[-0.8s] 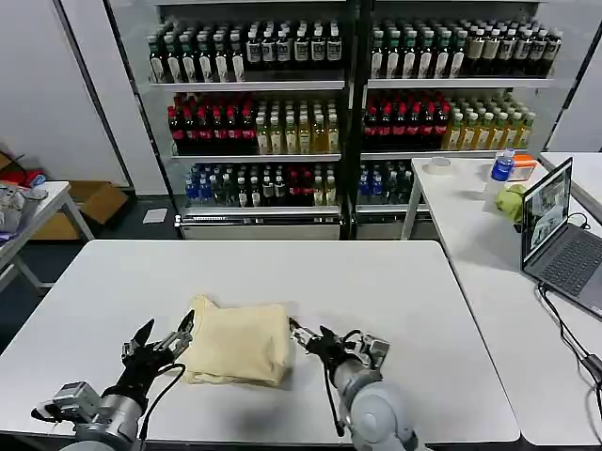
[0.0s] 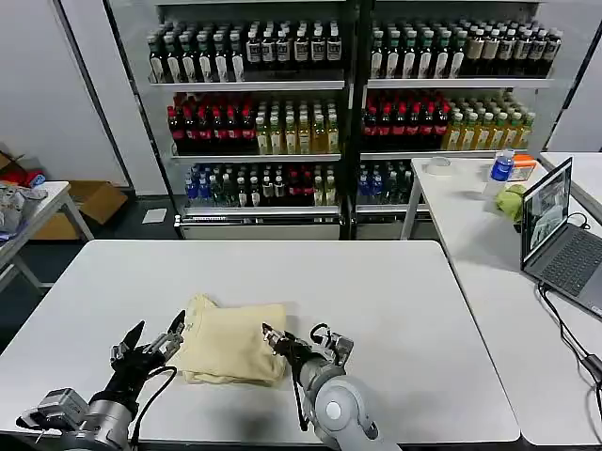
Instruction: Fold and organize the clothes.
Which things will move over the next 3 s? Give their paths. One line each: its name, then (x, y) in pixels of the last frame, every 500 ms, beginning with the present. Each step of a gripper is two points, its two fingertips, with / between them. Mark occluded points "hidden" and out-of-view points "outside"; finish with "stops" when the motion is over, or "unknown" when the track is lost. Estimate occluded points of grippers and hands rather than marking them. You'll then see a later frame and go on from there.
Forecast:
folded pale yellow shirt: (233, 342) (234, 343) (241, 339) (261, 334) (280, 329) stops
robot's left gripper: (150, 323)/(184, 315) (150, 324)/(183, 315) (150, 324)/(183, 315) (152, 323)/(186, 314) (154, 322)/(187, 314) (149, 318)/(185, 313) (144, 311)/(182, 309)
robot's right gripper: (270, 328)/(270, 328) (280, 326)/(280, 326) (287, 322)/(287, 322) (315, 314)/(315, 314) (319, 308)/(346, 312) (353, 298)/(386, 295) (385, 309)/(423, 305)

